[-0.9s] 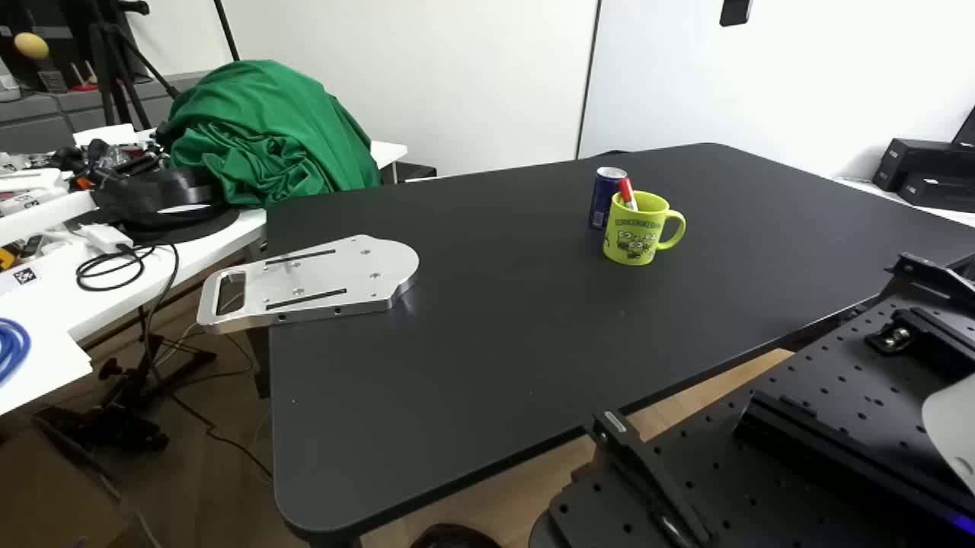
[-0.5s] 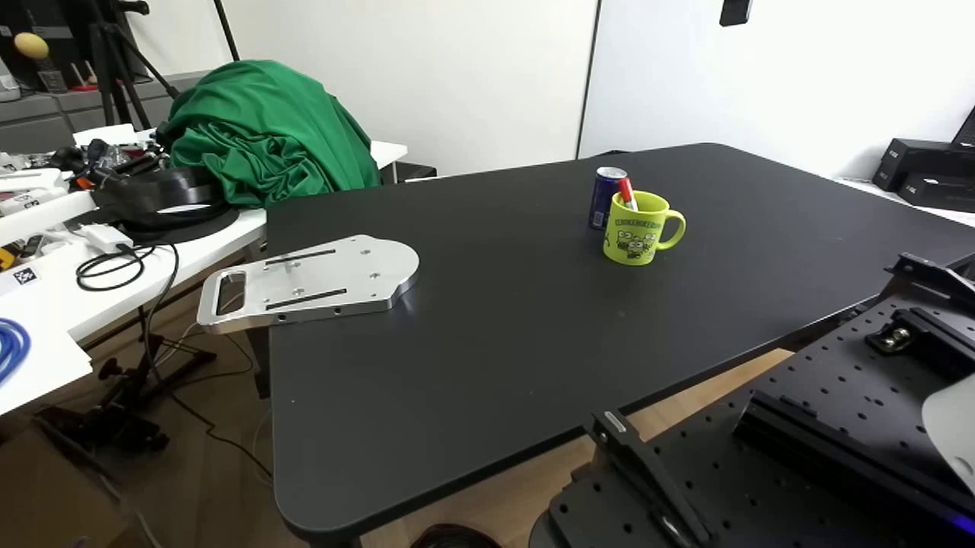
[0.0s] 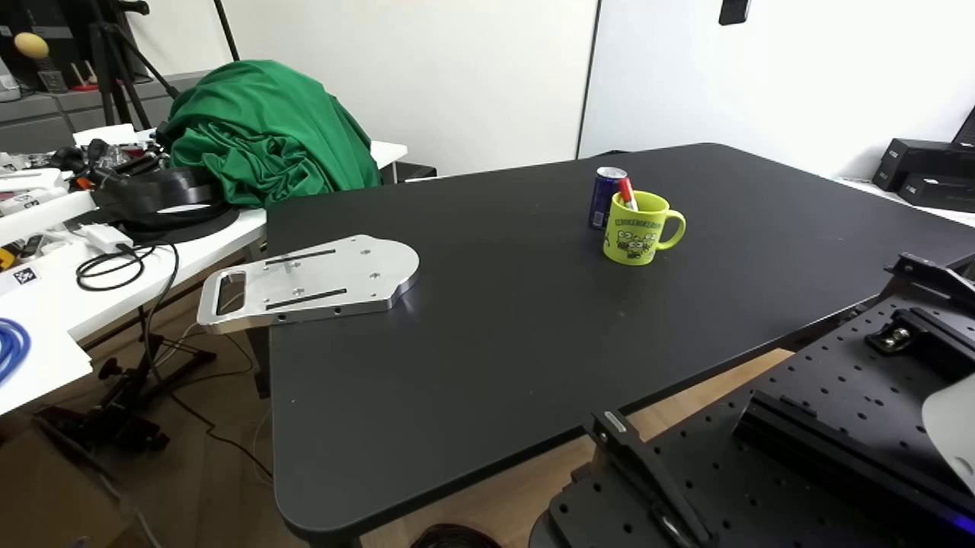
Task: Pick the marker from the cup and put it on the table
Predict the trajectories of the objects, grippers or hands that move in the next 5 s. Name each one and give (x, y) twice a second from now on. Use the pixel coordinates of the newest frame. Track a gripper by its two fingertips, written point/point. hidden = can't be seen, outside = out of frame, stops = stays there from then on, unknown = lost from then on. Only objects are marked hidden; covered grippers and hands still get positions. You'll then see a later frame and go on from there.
gripper: (726, 22)/outside (721, 11)/outside outside (675, 36)/(631, 34) (646, 72)/(603, 70) (635, 122)/(590, 119) (635, 165)/(587, 158) (642, 180)/(592, 172) (642, 183)/(592, 174) (640, 186)/(594, 178) (628, 190)/(609, 187)

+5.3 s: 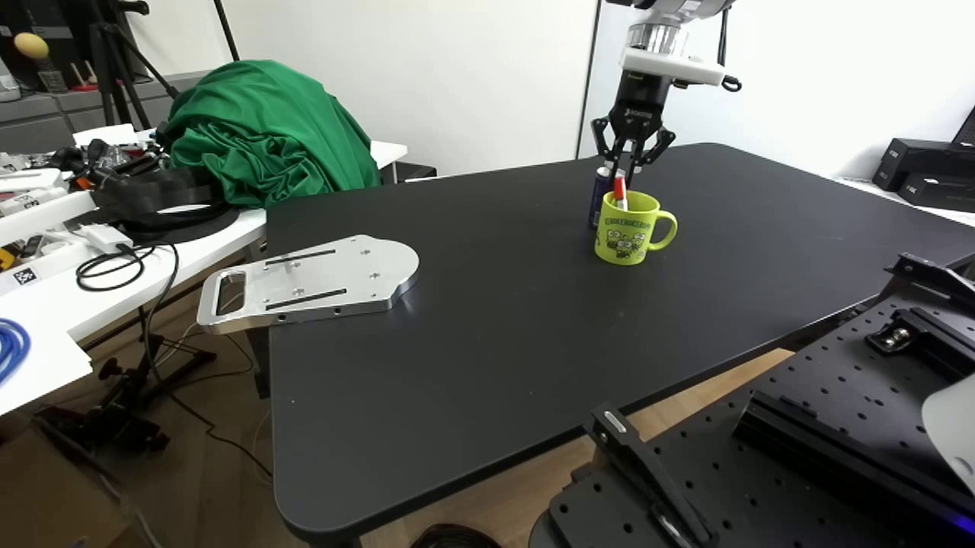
red-capped marker: (623, 218) (613, 201) (610, 140) (634, 95) (667, 104) (700, 112) (730, 121) (756, 128) (763, 136) (755, 152) (747, 175)
gripper: (624, 187)/(612, 185) (619, 168)/(608, 165) (617, 102)/(605, 99) (648, 62)/(636, 58) (700, 58)/(688, 52) (716, 82)/(705, 76) (760, 99)/(748, 93) (791, 112)/(780, 106) (786, 109)/(776, 103) (776, 128)/(766, 122) (766, 151)/(756, 146)

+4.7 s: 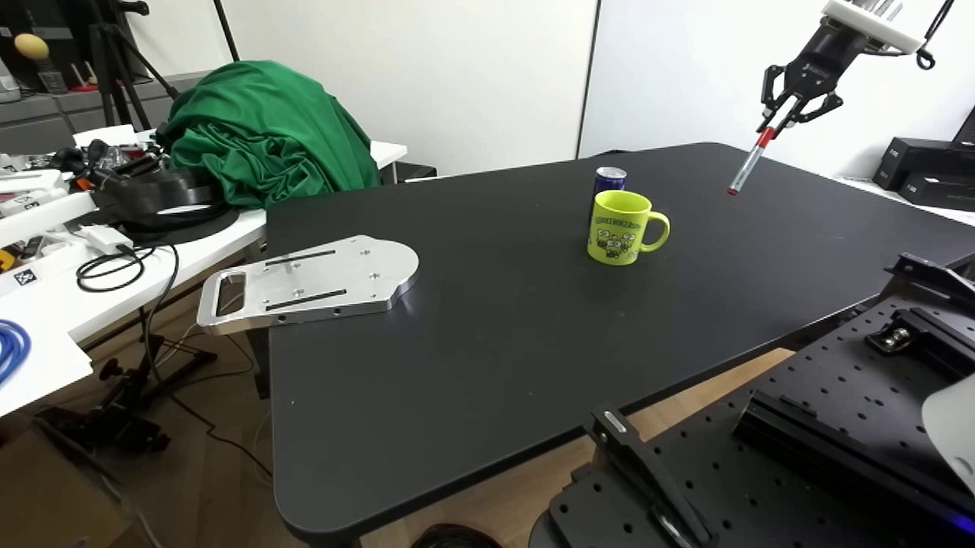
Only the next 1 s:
red-capped marker: (751, 161) (743, 186) (735, 211)
gripper: (771, 138)/(761, 133) (762, 163)/(752, 158) (759, 177)/(740, 169)

